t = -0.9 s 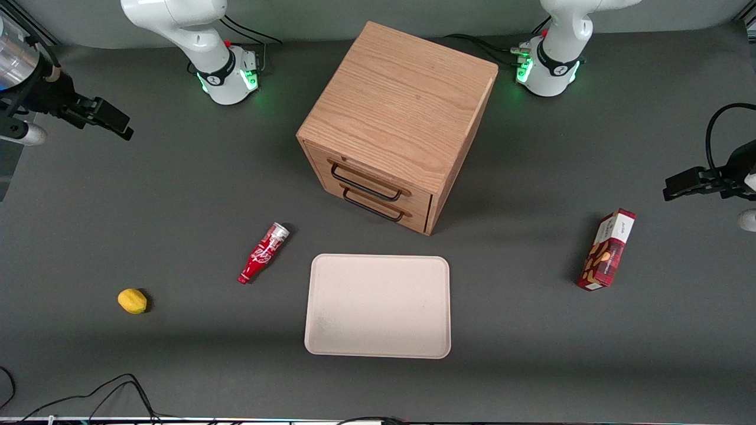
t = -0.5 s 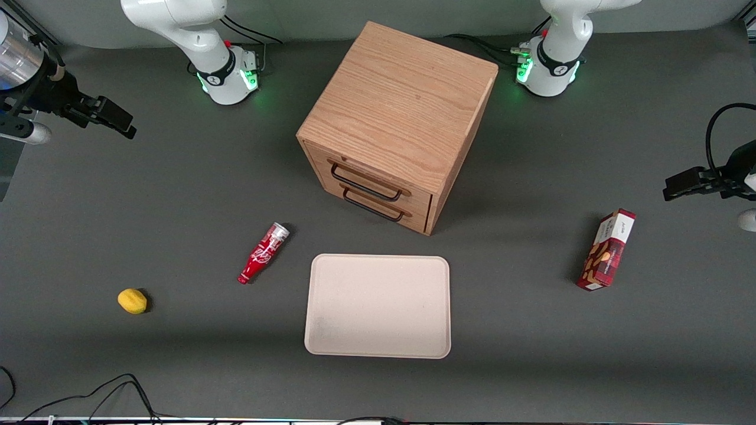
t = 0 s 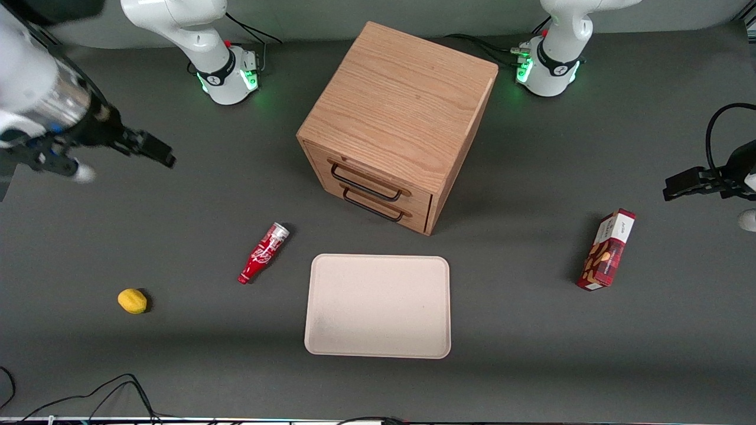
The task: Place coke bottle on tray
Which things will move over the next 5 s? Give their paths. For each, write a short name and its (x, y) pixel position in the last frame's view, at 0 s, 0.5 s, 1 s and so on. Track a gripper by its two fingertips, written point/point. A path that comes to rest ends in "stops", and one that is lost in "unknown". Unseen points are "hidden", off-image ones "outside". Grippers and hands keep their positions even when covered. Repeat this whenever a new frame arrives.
red coke bottle: (265, 253) (265, 253) (265, 253) (264, 255) (234, 253) (228, 260) (284, 287) (321, 306) (325, 307) (329, 308) (332, 309)
gripper: (136, 155)/(175, 166) (234, 230)/(261, 250) (257, 245)/(279, 265) (264, 249)/(277, 260) (244, 251)/(262, 258) (218, 253)/(242, 255) (301, 294)/(320, 295) (320, 303)/(336, 306) (313, 302)/(341, 307) (313, 303)/(341, 307) (302, 313)/(333, 318)

